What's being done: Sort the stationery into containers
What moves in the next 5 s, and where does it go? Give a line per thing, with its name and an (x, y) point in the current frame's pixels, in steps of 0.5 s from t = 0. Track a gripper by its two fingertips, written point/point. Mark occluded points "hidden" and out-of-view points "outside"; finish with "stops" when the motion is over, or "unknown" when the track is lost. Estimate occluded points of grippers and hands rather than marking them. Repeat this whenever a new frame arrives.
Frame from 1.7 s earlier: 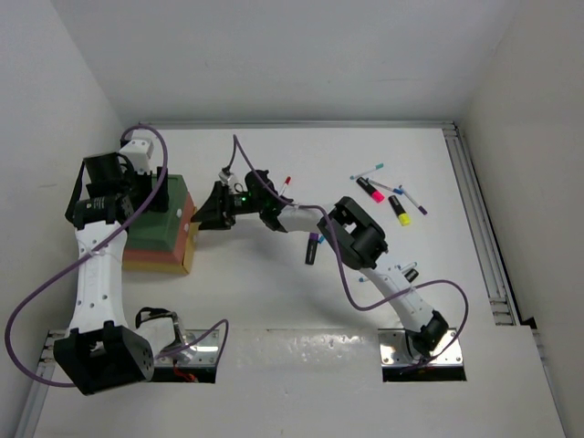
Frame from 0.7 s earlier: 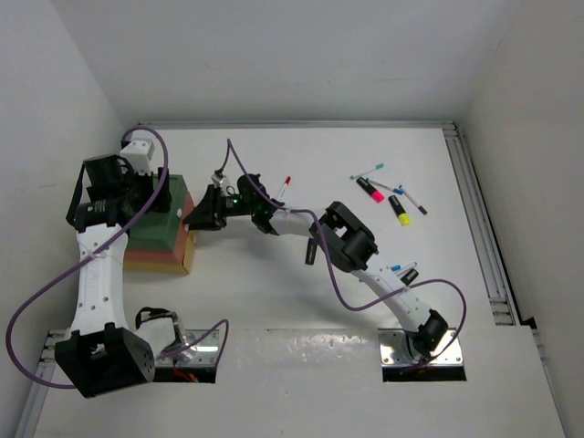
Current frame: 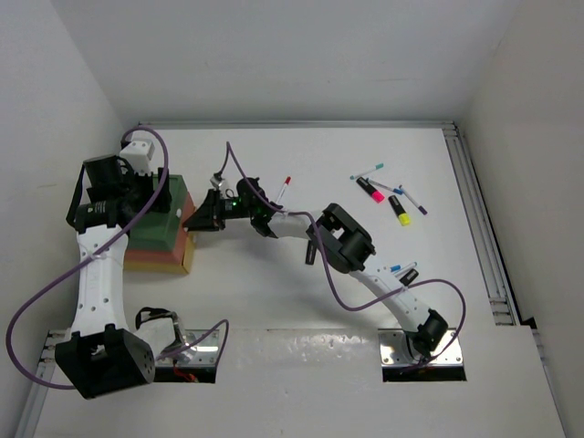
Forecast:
red drawer: (162, 228) (175, 229) (189, 230) (200, 231) (205, 233) stops
robot's left gripper: (140, 194)/(171, 198) (140, 195)/(170, 198) (140, 195)/(170, 198) (139, 195)/(170, 198) (139, 195)/(169, 198) (135, 175)/(166, 178) (182, 131)/(208, 140) (270, 169)/(290, 180) (275, 181)/(291, 188) (279, 190)/(291, 195) (284, 194)/(288, 195)
robot's right gripper: (184, 226)/(185, 228) (193, 228)/(194, 229) (214, 229)/(215, 231) (230, 233)/(231, 235) (232, 233)/(238, 241) (254, 222)/(263, 226) (315, 192)/(326, 195) (348, 196)/(360, 200) (351, 201)/(362, 205) stops

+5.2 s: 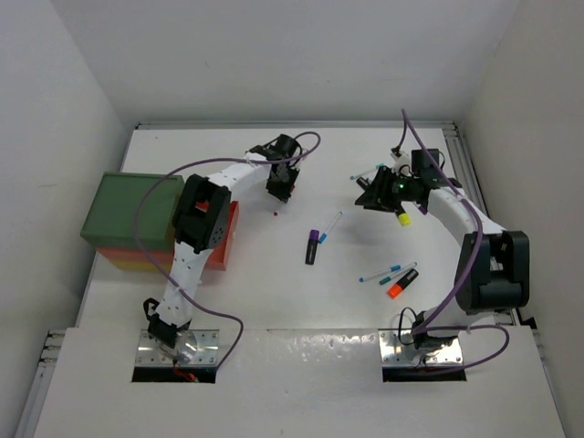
white pen with red cap: (285, 200) (298, 172) (222, 183) (203, 218) (206, 224) hidden hidden hidden hidden hidden hidden
white pen with blue cap: (330, 227) (330, 227) (330, 227) (330, 227) (330, 227) (330, 227) (330, 227) (331, 227) (335, 231) (334, 224) (298, 177)
robot's left gripper: (284, 199)/(287, 201) (297, 170)/(300, 171) (219, 183)/(223, 184) (201, 221)/(205, 221) (204, 220)/(210, 221) (196, 208)/(213, 211) (211, 172)/(232, 185) (213, 174)/(232, 187) (208, 177)/(228, 188) (215, 174)/(234, 183) (252, 163)/(265, 166)
robot's right gripper: (356, 202)/(363, 205) (359, 199)/(365, 201) (355, 202)/(361, 204) (348, 208)/(355, 209) (351, 215)/(363, 217) (334, 211)/(346, 208) (341, 223)/(338, 209) (338, 231)/(331, 220) (339, 229)/(338, 228) (338, 210)/(337, 210) (298, 177)/(298, 177)

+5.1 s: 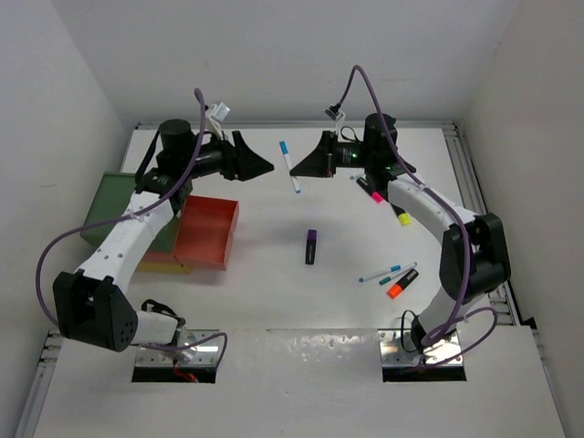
white pen with blue cap: (290, 167) (274, 165) (251, 163) (216, 198) (211, 232) (215, 239) stops
white pen with blue cap: (380, 274) (380, 274) (380, 274) (380, 274) (380, 274) (380, 274) (380, 274) (380, 268) (365, 255) (318, 228) (290, 227)
robot's left gripper: (260, 162)/(273, 165) (270, 154)/(280, 155) (260, 151)/(262, 151) (217, 196)/(221, 196) (208, 218)/(214, 218) (210, 204)/(219, 206) (210, 176)/(221, 180) (211, 175)/(222, 178) (226, 179)/(236, 183) (253, 191)/(261, 193) (268, 204)/(277, 206)
robot's right gripper: (291, 171)/(292, 171) (275, 170)/(275, 170) (280, 169)/(282, 170) (340, 196)/(347, 197) (368, 226)/(380, 221) (378, 268)/(382, 256) (375, 277)/(375, 265) (383, 273)/(382, 264) (380, 263)/(380, 262) (323, 219)/(322, 219) (295, 220)/(295, 219)

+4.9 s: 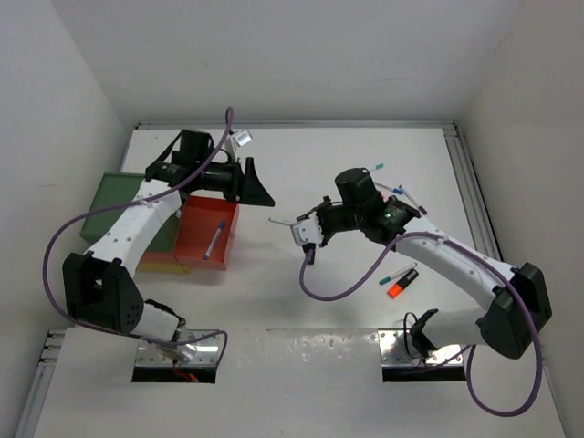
white pen with blue cap: (293, 225) (270, 238) (251, 243) (245, 244) (245, 244) (245, 244) (259, 240) (276, 237) (286, 240) (296, 248) (291, 237)
robot's left gripper: (266, 201)/(275, 203) (260, 202)/(272, 208) (235, 163)/(255, 173) (172, 145)/(198, 147) (158, 160)/(184, 158) (149, 165)/(175, 163) (147, 168)/(172, 165) (148, 171)/(173, 169) (151, 171)/(175, 169) (185, 164)/(206, 177) (256, 192)/(259, 220)
robot's right gripper: (296, 220)/(296, 220) (302, 225)/(300, 220) (313, 237)/(315, 226) (259, 249)/(271, 243) (241, 245)/(253, 242) (245, 244)/(256, 241) (258, 237)/(262, 236) (284, 240)/(287, 238) (289, 240)/(291, 238) (302, 253)/(303, 253) (292, 237)/(292, 237)

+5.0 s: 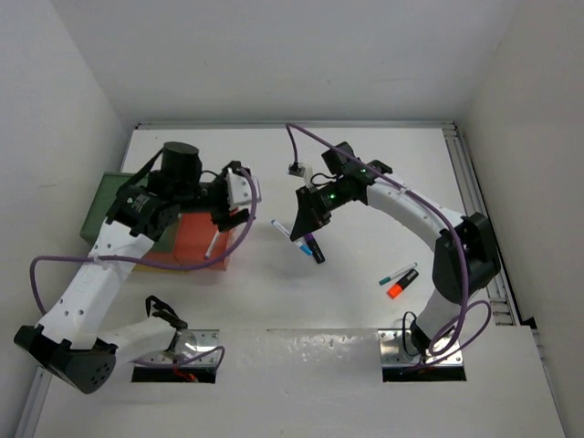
white pen with blue cap: (291, 237) (286, 239) (259, 290) (241, 324) (241, 324) (241, 324) (243, 320) stops
robot's left gripper: (252, 189)/(256, 217) (282, 215)/(277, 242) (276, 225)/(272, 241) (264, 293)/(255, 306) (257, 315)/(253, 324) (263, 314)/(258, 326) (263, 314)/(261, 321) (281, 303)/(281, 304) (286, 287)/(287, 299) (271, 292)/(273, 305) (267, 297)/(270, 311)
robot's right gripper: (292, 237)/(293, 237) (288, 235)/(288, 235) (302, 226)/(303, 226) (341, 226)/(345, 227) (352, 232)/(356, 234) (360, 229)/(364, 232) (362, 230)/(366, 232) (363, 231)/(366, 233) (363, 232)/(366, 234) (360, 234)/(363, 236) (359, 234)/(362, 236)

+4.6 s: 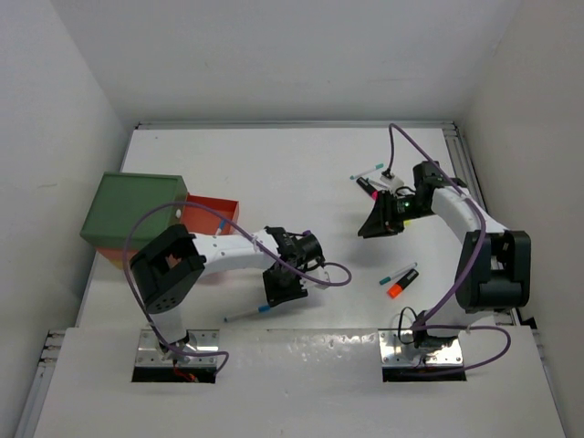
white pen with blue cap: (247, 314) (244, 317) (241, 321) (253, 311) (288, 278) (290, 268) (290, 265) (267, 211) (214, 207) (211, 228) (205, 229)
robot's left gripper: (271, 294)/(273, 306) (266, 298)/(269, 312) (260, 310)/(261, 314) (259, 316)/(260, 320) (306, 265)/(307, 268) (291, 260)/(296, 269) (293, 266)/(294, 269) (266, 189)/(268, 192) (211, 211)/(214, 212) (204, 214)/(218, 219) (211, 197)/(226, 205)
robot's right gripper: (359, 234)/(362, 235) (359, 233)/(362, 235) (358, 232)/(362, 233) (359, 232)/(362, 234) (359, 230)/(362, 232) (359, 229)/(363, 231) (361, 226)/(364, 227) (365, 233)/(368, 233) (367, 239)/(371, 239) (379, 253)/(390, 250) (401, 266)/(403, 262)

